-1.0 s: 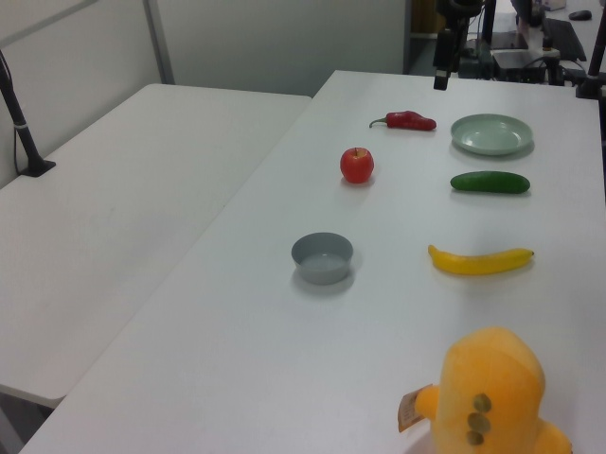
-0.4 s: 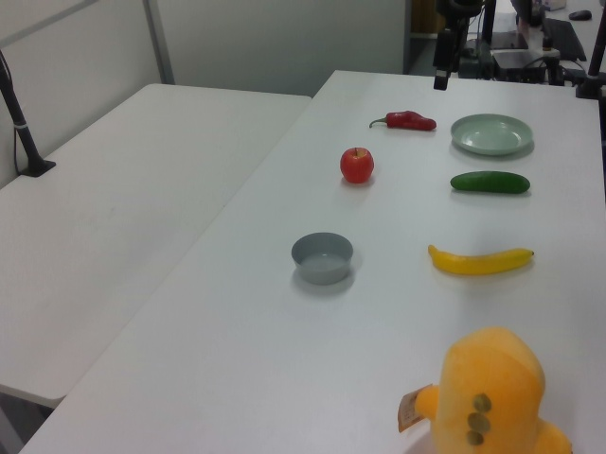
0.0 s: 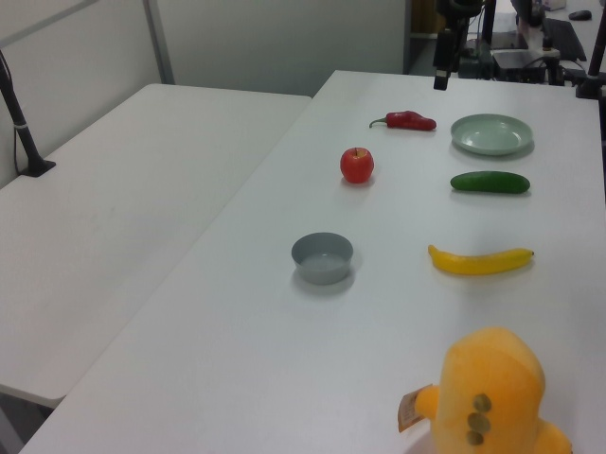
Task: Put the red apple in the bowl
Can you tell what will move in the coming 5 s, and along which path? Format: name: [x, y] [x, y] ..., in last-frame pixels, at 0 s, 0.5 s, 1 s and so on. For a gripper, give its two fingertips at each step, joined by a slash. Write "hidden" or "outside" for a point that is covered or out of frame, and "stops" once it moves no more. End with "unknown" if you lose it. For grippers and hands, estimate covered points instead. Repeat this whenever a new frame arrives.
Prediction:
red apple: [357, 166] [357, 166] [357, 166] [357, 166] [357, 166] [357, 166] [357, 165] [356, 163] [353, 141] [345, 132] [334, 166]
gripper: [451, 73]/[441, 90] [450, 72]/[438, 88] [411, 79]/[397, 95] [377, 92]/[364, 107] [366, 121]/[353, 137] [362, 141]/[349, 158] [364, 150]/[353, 169] [362, 154]/[355, 169] [357, 127]/[349, 141] [352, 114]/[346, 128] [338, 150]/[332, 166]

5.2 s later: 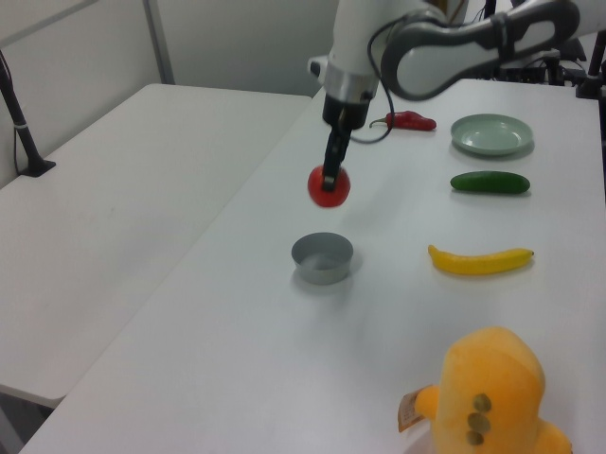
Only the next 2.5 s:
red apple: [329, 186] [308, 234] [311, 245] [320, 254] stops
gripper: [333, 172]/[327, 190] [313, 221]/[305, 239] [316, 227]/[307, 248] [317, 216]/[306, 240] [368, 118]/[356, 139] [449, 48]/[433, 66]

